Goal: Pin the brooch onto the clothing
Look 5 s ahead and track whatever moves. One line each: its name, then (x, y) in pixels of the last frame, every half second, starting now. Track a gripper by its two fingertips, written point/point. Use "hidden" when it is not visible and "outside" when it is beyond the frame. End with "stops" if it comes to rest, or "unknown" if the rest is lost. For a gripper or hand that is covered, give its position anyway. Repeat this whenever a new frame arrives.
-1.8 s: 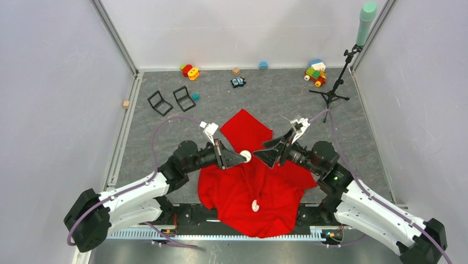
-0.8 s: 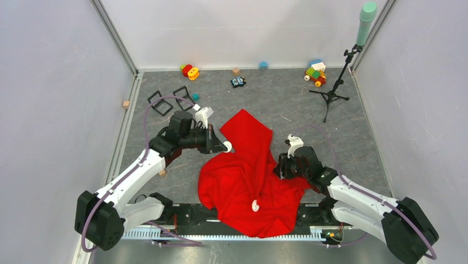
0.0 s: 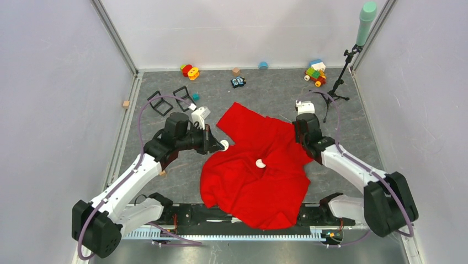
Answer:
round white-backed brooch: (224, 145) (224, 147) (223, 150) (225, 153) (233, 155) (245, 156) (253, 155) (255, 159) (255, 167) (253, 170) (253, 171)
round white-backed brooch: (260, 163) (264, 161) (272, 162) (282, 165) (284, 167) (284, 167) (284, 167) (284, 168) hidden hidden hidden
robot's left gripper: (224, 147)/(224, 147) (223, 152)/(223, 152) (224, 152)/(224, 152) (223, 154)/(223, 154) (234, 158)/(234, 158) (245, 159)/(245, 159) (253, 157)/(253, 157) (256, 161)/(256, 161) (253, 172)/(253, 172) stops
robot's right gripper: (302, 131)/(302, 131) (289, 132)/(303, 129) (278, 155)/(281, 153) (292, 168)/(295, 167) (285, 151)/(297, 149) (282, 153)/(288, 152) (283, 155)/(284, 155) (272, 155)/(284, 149) (260, 165)/(264, 156) (258, 170)/(259, 160) (256, 171)/(255, 167)

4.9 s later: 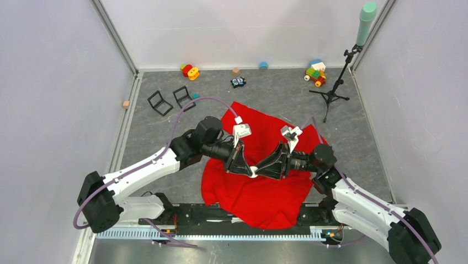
round white-backed brooch: (253, 171) (252, 171) (250, 171) (248, 171) (247, 167) (251, 158) (259, 155) (266, 158) (271, 162) stops
robot's left gripper: (252, 174)/(252, 174) (252, 174)/(252, 174) (251, 175)/(251, 175) (247, 175)/(247, 175) (247, 170)/(247, 170) (250, 157)/(250, 157) (259, 156)/(259, 156) (267, 159)/(267, 159) (271, 163)/(271, 163) stops
robot's right gripper: (255, 171)/(255, 166) (256, 172)/(255, 169) (254, 172)/(254, 171) (249, 171)/(249, 171) (250, 166)/(253, 161) (267, 152)/(277, 148) (280, 155)/(285, 154) (283, 155)/(283, 155) (280, 154)/(280, 154) (277, 155)/(277, 155) (275, 158)/(275, 158)

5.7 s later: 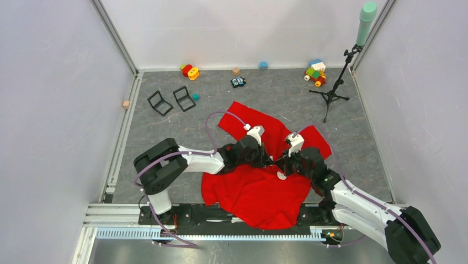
red T-shirt: (262, 169) (262, 170) (262, 170) (262, 171) (262, 171) (261, 172) (260, 177) (259, 182) (258, 184) stops
round white-backed brooch: (271, 160) (271, 159) (272, 158) (273, 158) (272, 159) (268, 159) (266, 162) (264, 169) (263, 173) stops
round white-backed brooch: (282, 175) (282, 175) (283, 176) (283, 177) (281, 178) (282, 180) (283, 184) (281, 193) (278, 198) (275, 201) (273, 203)
robot's left gripper: (273, 162)/(273, 162) (275, 162)/(275, 162) (276, 160)/(276, 160) (277, 161)/(277, 161) (274, 162)/(274, 162) (271, 157)/(271, 157) (267, 166)/(267, 166) (265, 173)/(265, 173) (263, 177)/(263, 177) stops
robot's right gripper: (275, 162)/(275, 162) (276, 162)/(281, 159) (278, 157)/(287, 152) (278, 164)/(283, 161) (278, 165)/(278, 165) (274, 160)/(285, 153) (266, 167)/(276, 152) (268, 173)/(274, 158) (267, 178)/(269, 167) (265, 177)/(265, 172) (264, 178)/(264, 173)

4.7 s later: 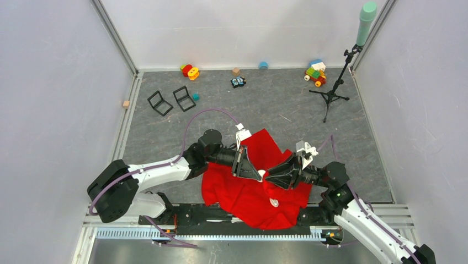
round white-backed brooch: (261, 174) (261, 174) (259, 176) (260, 182) (260, 187) (260, 187) (260, 181) stops
round white-backed brooch: (274, 202) (273, 203) (268, 205) (265, 211) (264, 214) (264, 215) (263, 210) stops
robot's left gripper: (261, 178)/(261, 178) (261, 179)/(261, 179) (259, 181)/(259, 181) (259, 187)/(259, 187) (260, 192)/(260, 192) (260, 192)/(260, 192) (260, 185)/(260, 185) (263, 172)/(264, 172) (238, 162)/(254, 169) (238, 143)/(256, 148) (252, 135)/(268, 143)
robot's right gripper: (264, 177)/(265, 172) (263, 178)/(263, 174) (261, 178)/(261, 177) (260, 185)/(260, 184) (260, 189)/(260, 188) (260, 188)/(260, 188) (261, 181)/(261, 181) (266, 167)/(278, 162) (295, 159)/(315, 161) (300, 166)/(314, 167) (307, 165)/(308, 165)

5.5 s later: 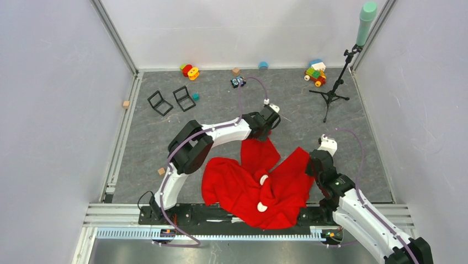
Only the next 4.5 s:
red T-shirt: (258, 185) (251, 172) (258, 126) (259, 132) (259, 142) (260, 151) stops
round white-backed brooch: (264, 179) (253, 156) (249, 98) (253, 107) (258, 111) (263, 114) stops
round white-backed brooch: (262, 206) (265, 178) (280, 107) (283, 113) (283, 117) stops
robot's left gripper: (260, 136)/(260, 136) (199, 125)/(199, 125) (147, 89)/(147, 89) (93, 78)/(93, 78) (175, 72)/(175, 72) (185, 91)/(205, 87) (204, 143)/(221, 139) (203, 154)/(219, 149) (186, 126)/(205, 121) (158, 125)/(180, 122)
robot's right gripper: (310, 163)/(310, 163) (328, 139)/(328, 139) (377, 97)/(377, 97) (459, 96)/(459, 96) (354, 89)/(354, 89) (329, 107)/(352, 114) (300, 139)/(319, 142) (294, 150)/(311, 153) (309, 137)/(330, 140) (328, 126)/(352, 130)

